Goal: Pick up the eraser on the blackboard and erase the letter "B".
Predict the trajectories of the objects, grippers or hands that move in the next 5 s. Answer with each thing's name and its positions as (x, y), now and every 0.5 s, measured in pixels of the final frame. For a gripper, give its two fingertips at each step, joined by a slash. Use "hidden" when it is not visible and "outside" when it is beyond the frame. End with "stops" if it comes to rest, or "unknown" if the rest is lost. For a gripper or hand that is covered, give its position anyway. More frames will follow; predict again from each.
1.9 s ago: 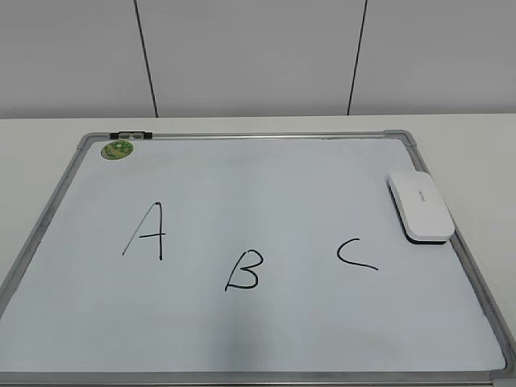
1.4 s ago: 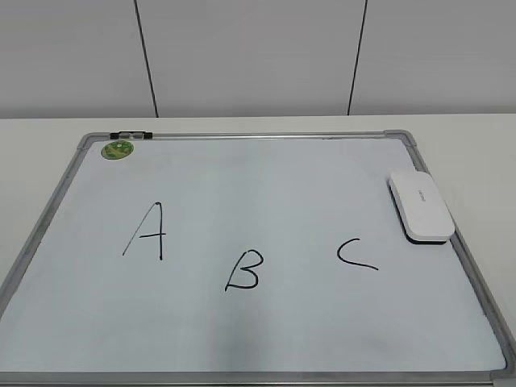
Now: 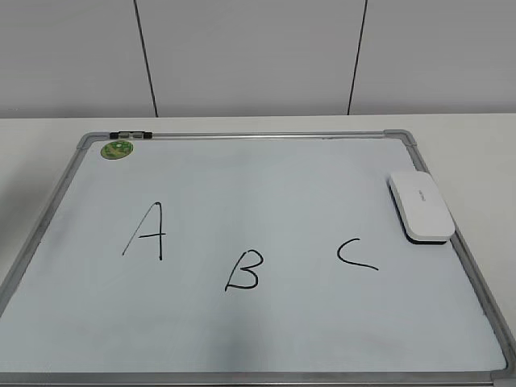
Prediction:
robot's left gripper: outside/(22, 163) (29, 186)/(50, 186) (51, 193)/(70, 192) (64, 199)/(82, 200) (68, 211)/(86, 212) (77, 211)/(78, 211) stops
robot's right gripper: outside outside outside outside outside outside outside outside outside (489, 216)/outside (427, 165)/(472, 169)

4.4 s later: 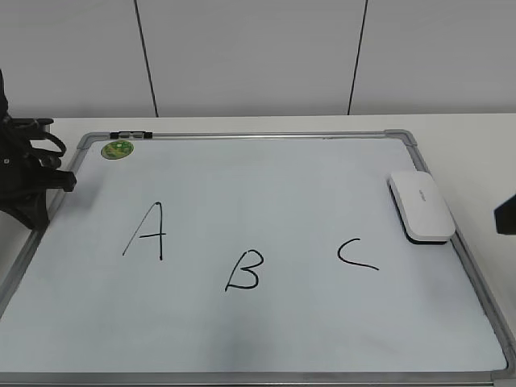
white board eraser: (421, 207) (421, 207) (421, 207) (421, 207) (421, 207) (421, 207) (421, 207) (421, 207) (421, 207) (393, 212) (359, 217)
robot's right gripper: (510, 229)/outside (438, 169)/(484, 174) (400, 167)/(444, 166) (393, 195)/(443, 194) (400, 195)/(448, 198) (398, 196)/(444, 199) (397, 198)/(443, 199) (397, 199)/(441, 200) (397, 208)/(437, 209) (399, 209)/(434, 210) (377, 208)/(412, 209)

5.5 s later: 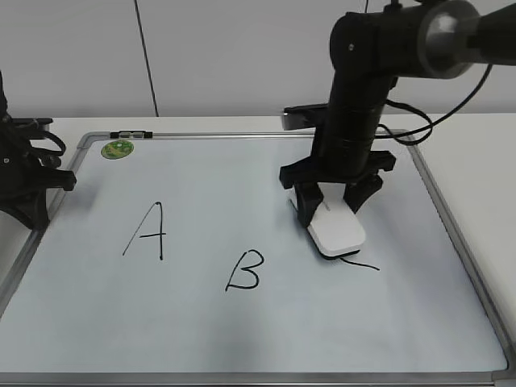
white board eraser: (327, 222) (298, 242) (293, 251) (284, 262) (261, 279) (239, 296) (236, 299) (241, 296) (260, 259) (283, 215) (319, 177)
robot's right gripper: (308, 223)/(342, 215) (269, 243)/(304, 232) (270, 257)/(305, 246) (268, 263)/(303, 252) (245, 279)/(280, 263) (204, 312)/(242, 292) (215, 305)/(253, 284) (220, 302)/(257, 281) (237, 286)/(273, 265) (278, 254)/(313, 239) (291, 176)/(327, 165)

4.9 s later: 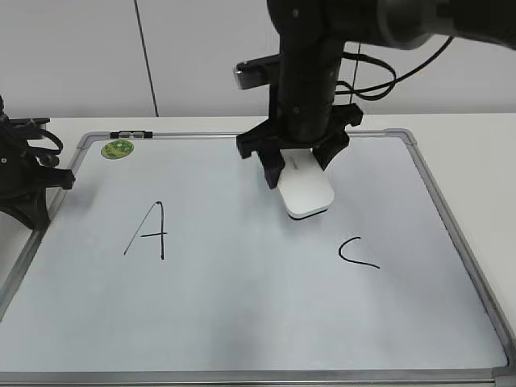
white board eraser: (300, 181) (378, 164) (424, 169) (424, 190) (425, 193) (422, 203) stops
robot's left gripper: (74, 212)/(76, 212) (74, 212)/(76, 212) (74, 212)/(76, 212) (74, 212)/(76, 212) (74, 212)/(76, 212) (74, 212)/(76, 212) (74, 209)/(77, 209) (42, 183)/(81, 182) (16, 149)/(61, 147) outside/(38, 89) outside
robot's right gripper: (275, 187)/(311, 174) (368, 154)/(405, 150) (406, 172)/(442, 171) (404, 191)/(439, 191) (404, 195)/(440, 195) (402, 205)/(438, 205) (398, 200)/(439, 199) (403, 174)/(446, 173) (418, 118)/(465, 118) (452, 85)/(504, 87) outside

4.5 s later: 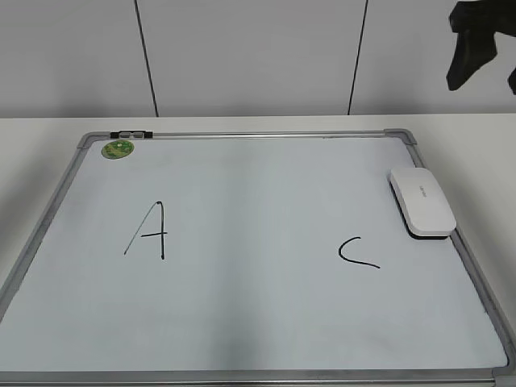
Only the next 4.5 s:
robot's left gripper: outside/(37, 87) outside outside outside outside outside outside outside stops
robot's right gripper: (454, 84)/(507, 86) outside outside outside outside outside outside outside stops

